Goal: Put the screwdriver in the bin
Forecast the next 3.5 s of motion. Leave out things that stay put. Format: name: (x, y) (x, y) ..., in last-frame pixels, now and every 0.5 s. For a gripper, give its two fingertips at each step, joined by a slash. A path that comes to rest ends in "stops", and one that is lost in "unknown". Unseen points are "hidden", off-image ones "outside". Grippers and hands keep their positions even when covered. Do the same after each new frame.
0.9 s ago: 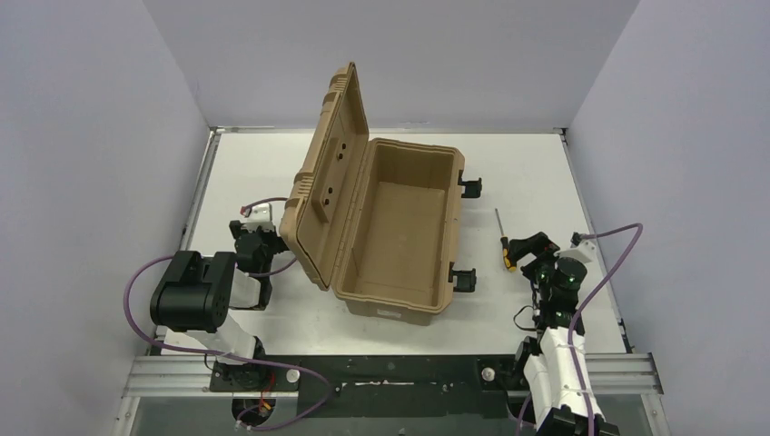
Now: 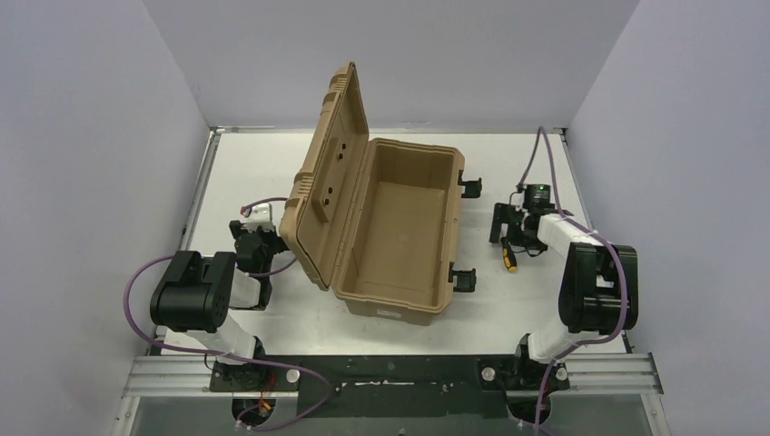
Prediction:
yellow and black screwdriver: (504, 241) (511, 230) (490, 140) (406, 206) (400, 230) stops
right gripper: (493, 241)/(527, 246) (507, 233)/(514, 235) (485, 148)/(493, 151) (404, 211)/(411, 211) (397, 233)/(406, 232) (389, 206)/(418, 206) (450, 186)/(478, 190) (488, 228)/(514, 236)

